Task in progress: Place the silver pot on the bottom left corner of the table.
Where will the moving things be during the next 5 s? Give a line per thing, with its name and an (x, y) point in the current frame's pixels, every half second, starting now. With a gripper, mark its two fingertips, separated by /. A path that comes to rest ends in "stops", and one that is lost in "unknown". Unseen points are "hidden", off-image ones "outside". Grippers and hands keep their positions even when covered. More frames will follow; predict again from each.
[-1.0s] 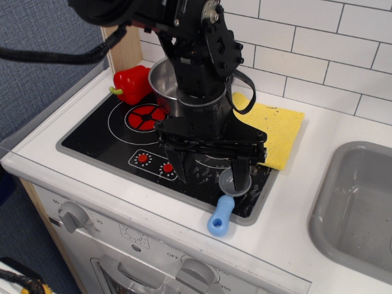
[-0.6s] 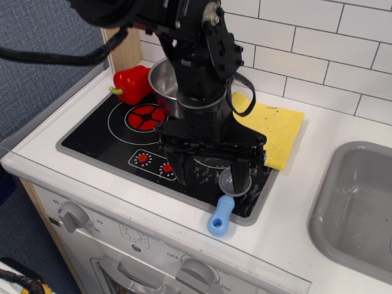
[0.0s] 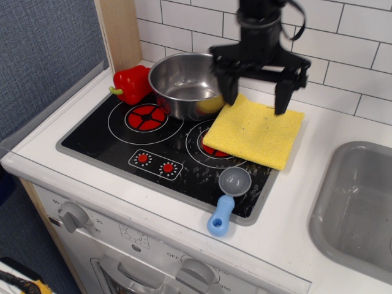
silver pot: (191, 86) (191, 86) (191, 86) (191, 86) (187, 94) (157, 66) (166, 90) (218, 78) (192, 87) (192, 96) (195, 94)
yellow cloth: (255, 130) (255, 130) (255, 130) (255, 130) (255, 132) (216, 105) (224, 126) (275, 120) (255, 123) (253, 129) (253, 128)
black robot gripper: (230, 103)/(280, 113) (227, 78)/(270, 90) (212, 86)/(252, 97) (214, 105)/(237, 115) (224, 107)/(232, 112) (201, 74)/(208, 79) (209, 96)/(216, 100) (262, 85)/(270, 91) (230, 95)/(238, 99) (215, 115)/(240, 123) (196, 104)/(238, 111)

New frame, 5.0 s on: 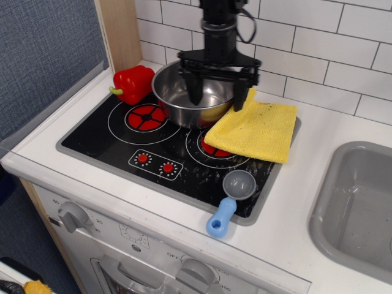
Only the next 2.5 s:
silver pot: (195, 94) (188, 92) (178, 91) (149, 102) (109, 121) (93, 122)
black robot gripper: (196, 104)/(238, 111) (192, 99)/(230, 105) (207, 107)/(221, 110) (178, 103)/(187, 107) (138, 113)/(146, 118) (127, 125)/(139, 128)

